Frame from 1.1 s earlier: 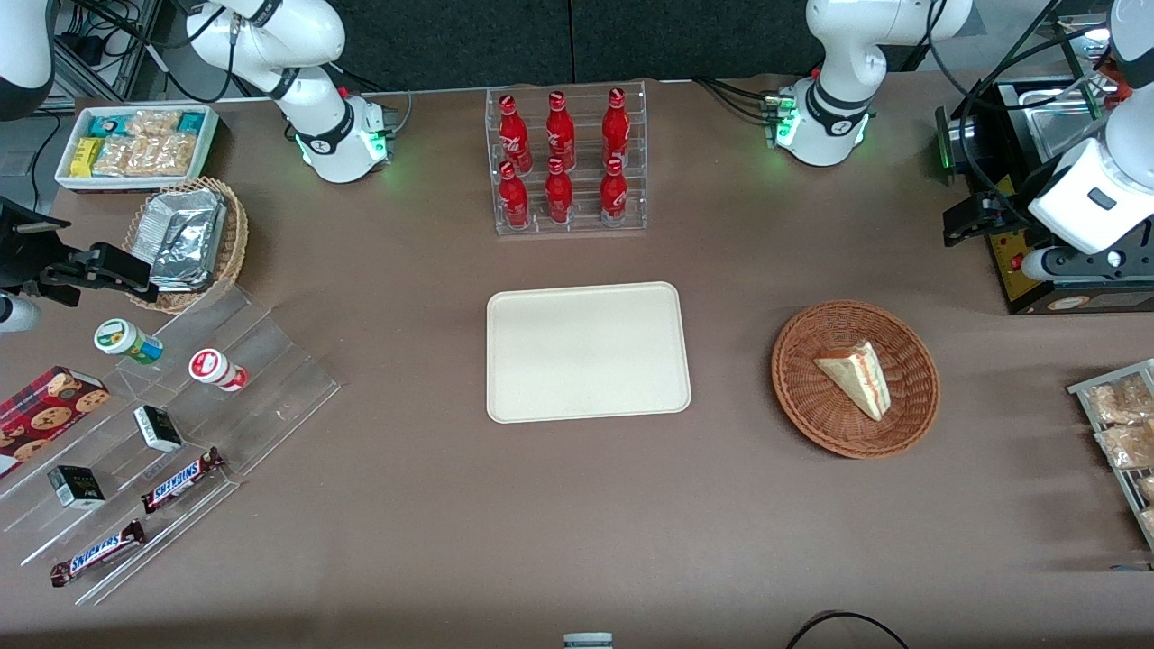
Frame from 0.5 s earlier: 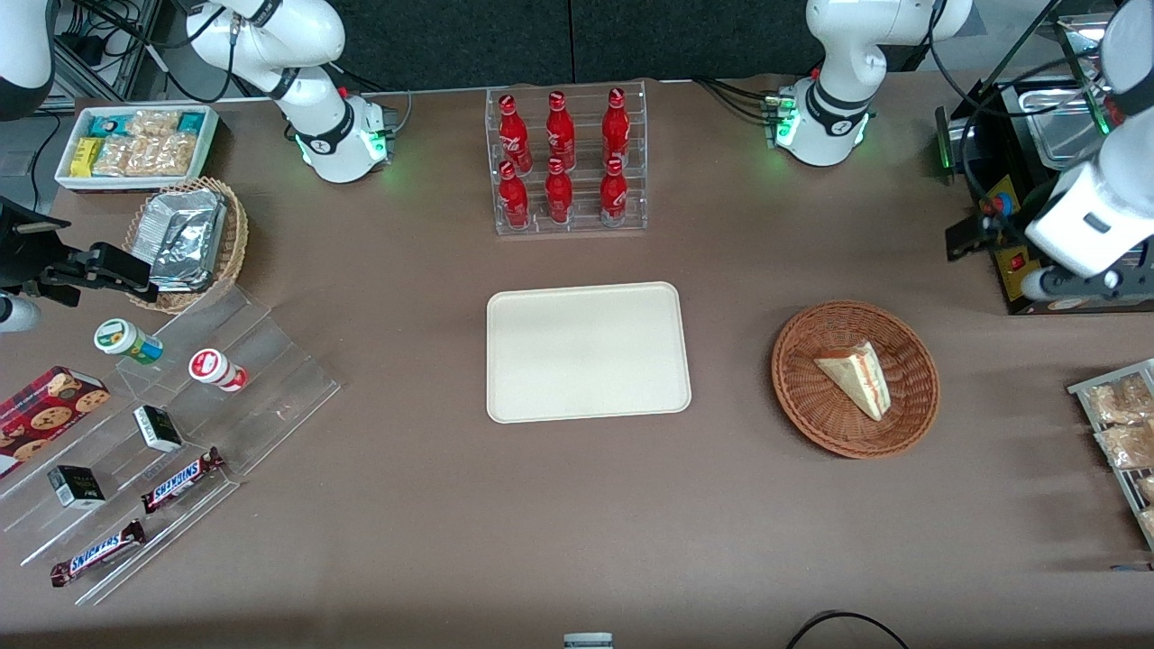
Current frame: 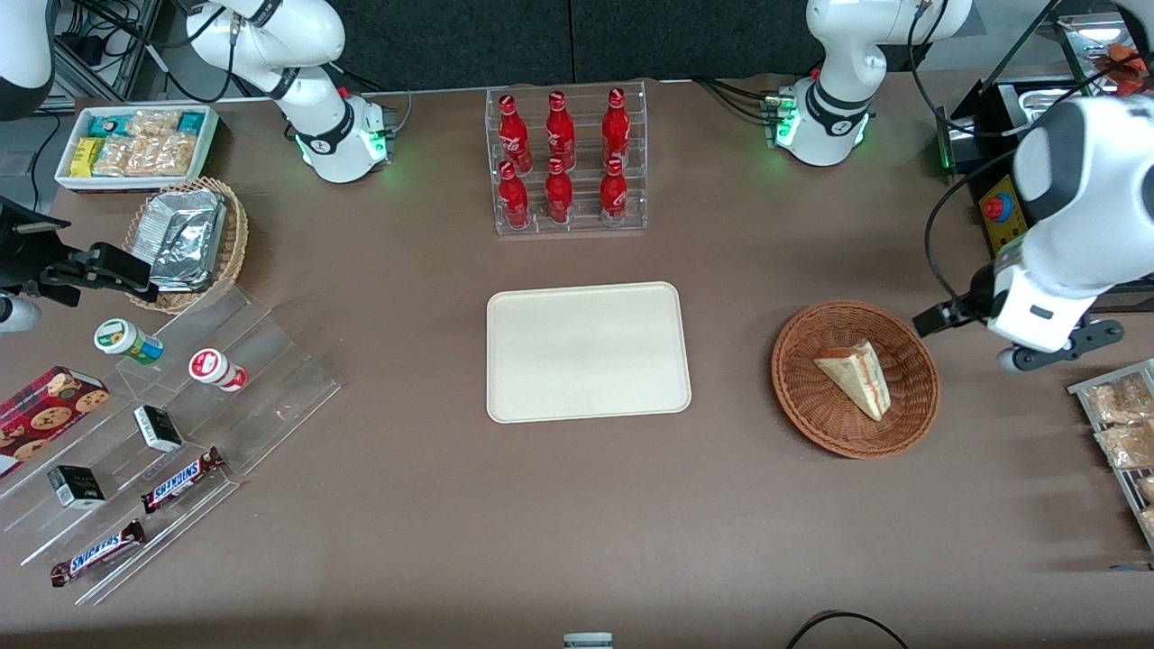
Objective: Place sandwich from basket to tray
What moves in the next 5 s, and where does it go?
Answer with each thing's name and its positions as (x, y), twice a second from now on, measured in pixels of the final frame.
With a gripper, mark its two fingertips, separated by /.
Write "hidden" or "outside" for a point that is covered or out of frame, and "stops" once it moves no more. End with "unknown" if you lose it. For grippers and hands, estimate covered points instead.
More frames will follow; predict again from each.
triangular sandwich: (858, 377) (858, 377) (858, 377) (858, 377) (858, 377) (861, 376) (850, 367) (781, 349) (672, 337) (612, 340) (585, 345)
gripper: (922, 331)/(978, 311) (887, 364)/(926, 334) (860, 378)/(896, 348) (848, 378)/(883, 348) (844, 376)/(878, 349) (852, 368)/(863, 360) (874, 351)/(880, 346) (769, 323)/(777, 321) (652, 307)/(660, 306) (605, 320)/(612, 320) (576, 326)/(583, 326)

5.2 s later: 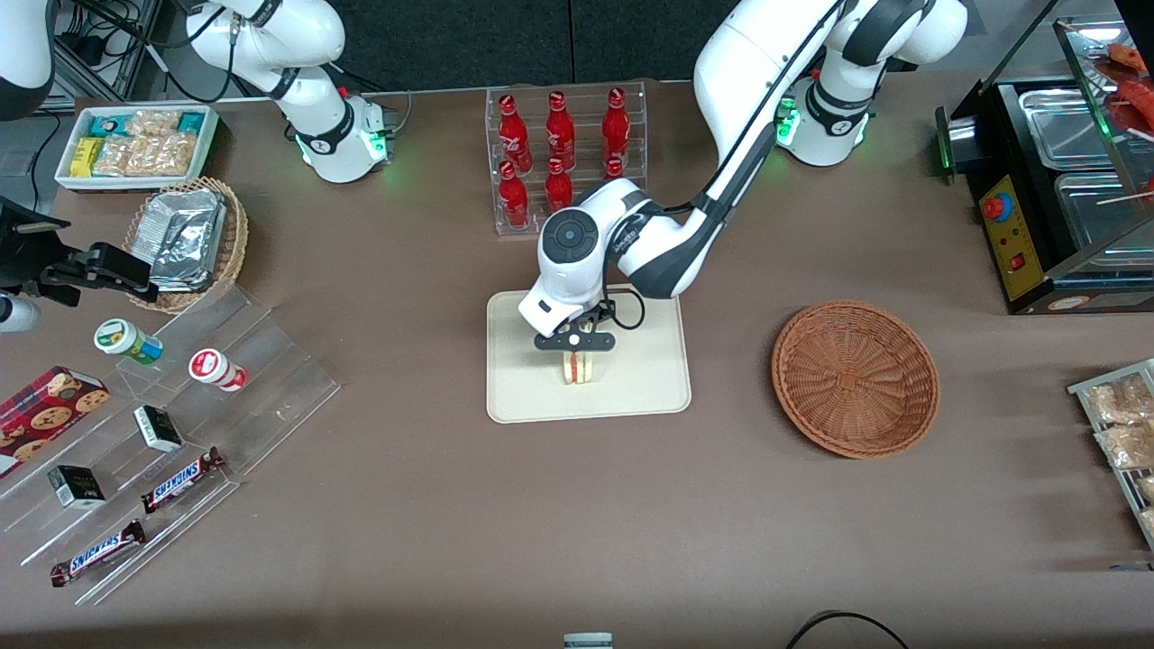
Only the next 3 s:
gripper: (574, 325)/(581, 325) (574, 329)/(581, 329) (561, 330)/(592, 329) (575, 327)/(629, 320) (663, 318)/(722, 301) (776, 309)/(841, 295) (891, 289)/(962, 283)

